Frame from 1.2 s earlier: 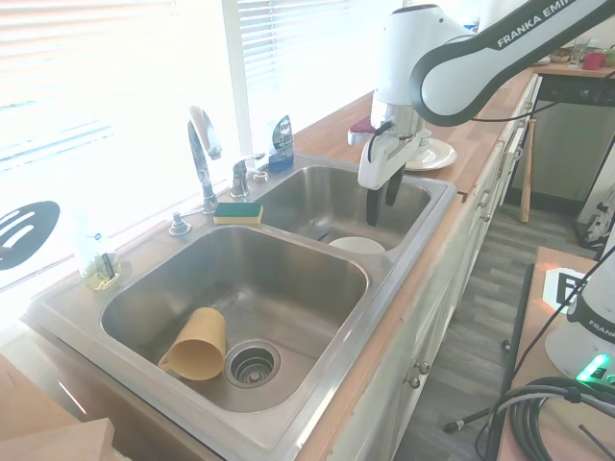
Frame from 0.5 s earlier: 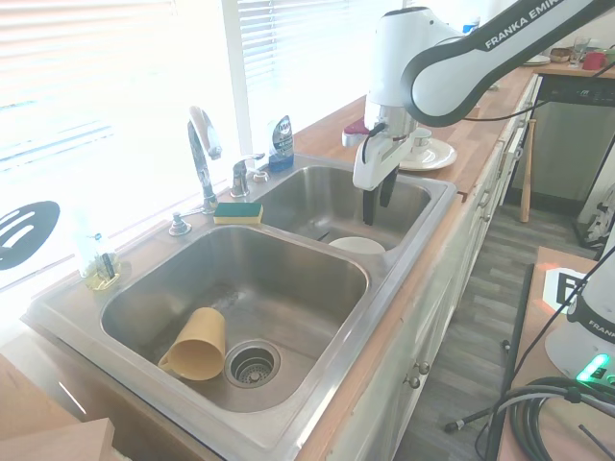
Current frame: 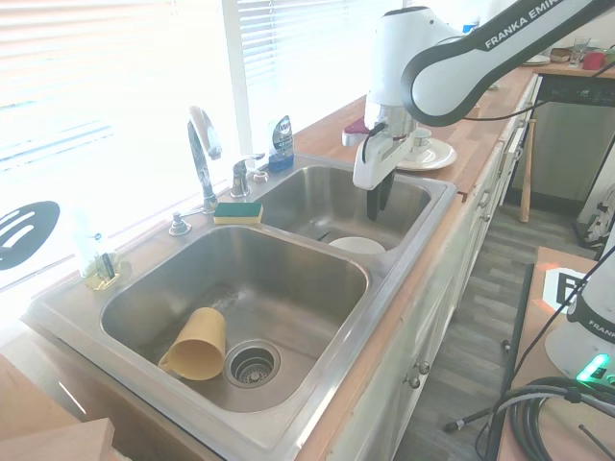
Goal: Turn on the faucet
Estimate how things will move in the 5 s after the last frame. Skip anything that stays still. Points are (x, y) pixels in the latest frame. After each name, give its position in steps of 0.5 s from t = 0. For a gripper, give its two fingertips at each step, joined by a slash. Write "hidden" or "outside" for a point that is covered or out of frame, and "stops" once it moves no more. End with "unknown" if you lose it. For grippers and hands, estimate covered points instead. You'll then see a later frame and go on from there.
chrome faucet lever handle: (244, 164) (244, 164) (244, 164) (244, 164) (244, 164) (239, 160) (234, 157) stops
gripper: (382, 208)/(373, 219) (380, 210)/(377, 214) (349, 209)/(349, 209) (291, 188)/(291, 188) (262, 173)/(262, 173) (249, 167)/(249, 167) (237, 153)/(237, 153) (253, 169)/(253, 169) (290, 194)/(290, 194) (337, 208)/(337, 208) (363, 214)/(363, 214)

